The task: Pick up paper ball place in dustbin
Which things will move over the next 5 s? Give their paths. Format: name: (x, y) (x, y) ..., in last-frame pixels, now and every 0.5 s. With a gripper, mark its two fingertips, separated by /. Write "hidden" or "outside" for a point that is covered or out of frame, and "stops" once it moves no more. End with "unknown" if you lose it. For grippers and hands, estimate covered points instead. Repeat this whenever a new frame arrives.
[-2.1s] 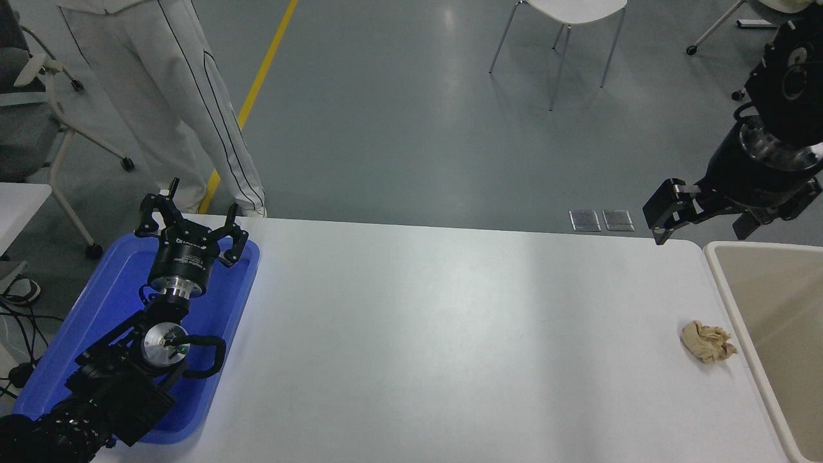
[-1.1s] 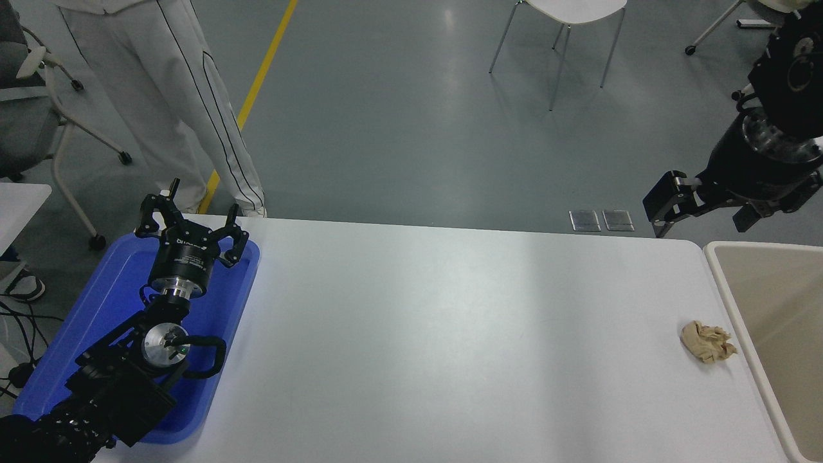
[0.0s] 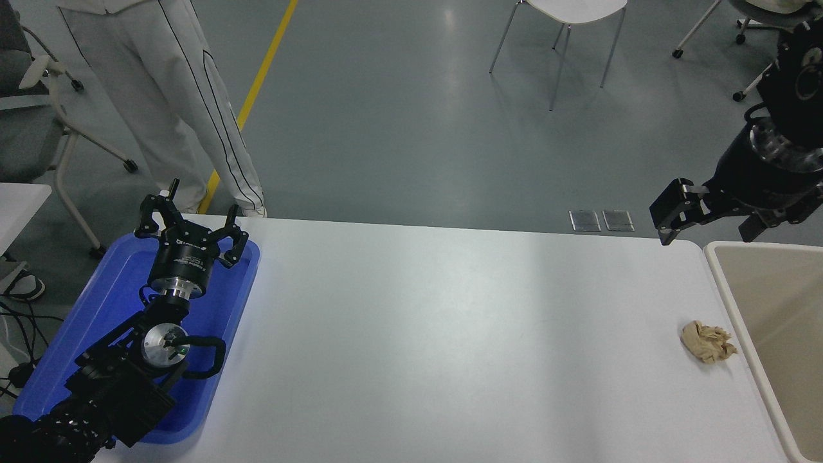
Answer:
robot's right gripper: (669, 234)/(745, 232) (668, 242)/(744, 241) (686, 259)/(761, 262) (706, 270)/(776, 277) (723, 284)/(787, 298) (723, 311)/(782, 329) (706, 319)/(758, 336) (693, 325)/(744, 342) (689, 327)/(737, 343) (702, 339)/(719, 344) (702, 352)/(702, 352)

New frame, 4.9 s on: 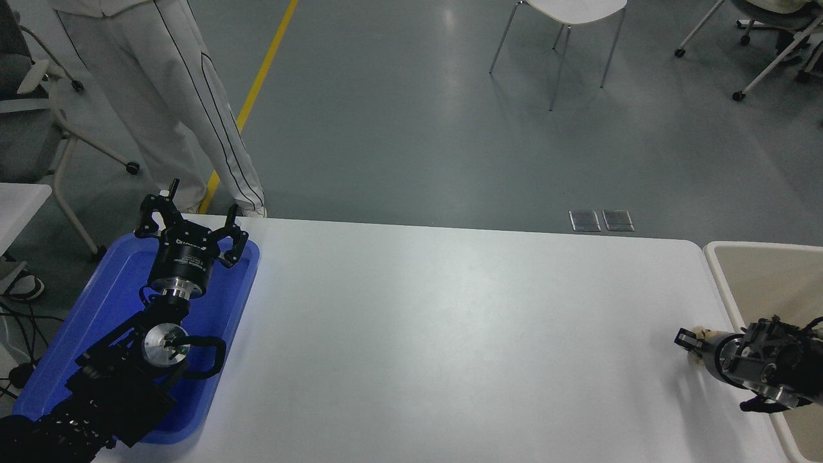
crumpled brown paper ball: (707, 345) (717, 332) (733, 327) (753, 296) (761, 240) (810, 235) hidden hidden hidden hidden hidden
robot's right gripper: (702, 352)/(702, 352) (712, 339)/(712, 339) (722, 330)/(722, 330) (752, 316)/(752, 316) (764, 256)/(764, 256) (800, 231)/(800, 231) outside outside outside outside outside

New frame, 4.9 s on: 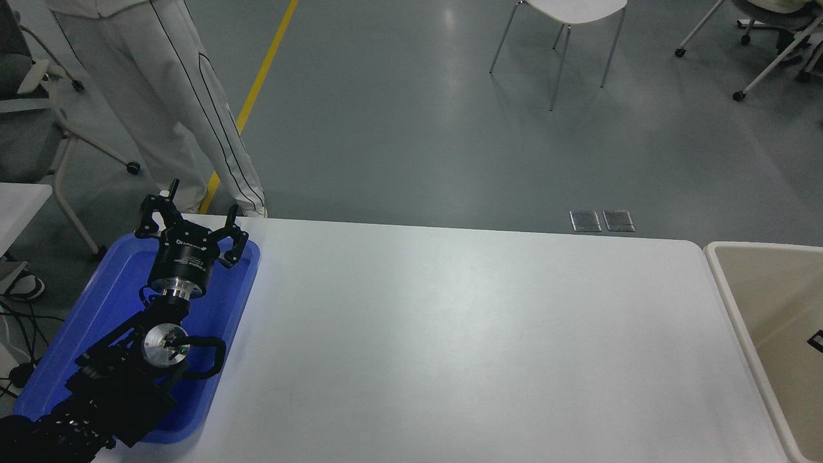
robot's right gripper: outside outside outside outside (819, 292)/outside (799, 304)/outside (747, 271)/(786, 313) (701, 212)/(693, 260) (710, 188)/(671, 226) (701, 190)/(653, 220) (692, 193)/(643, 221)

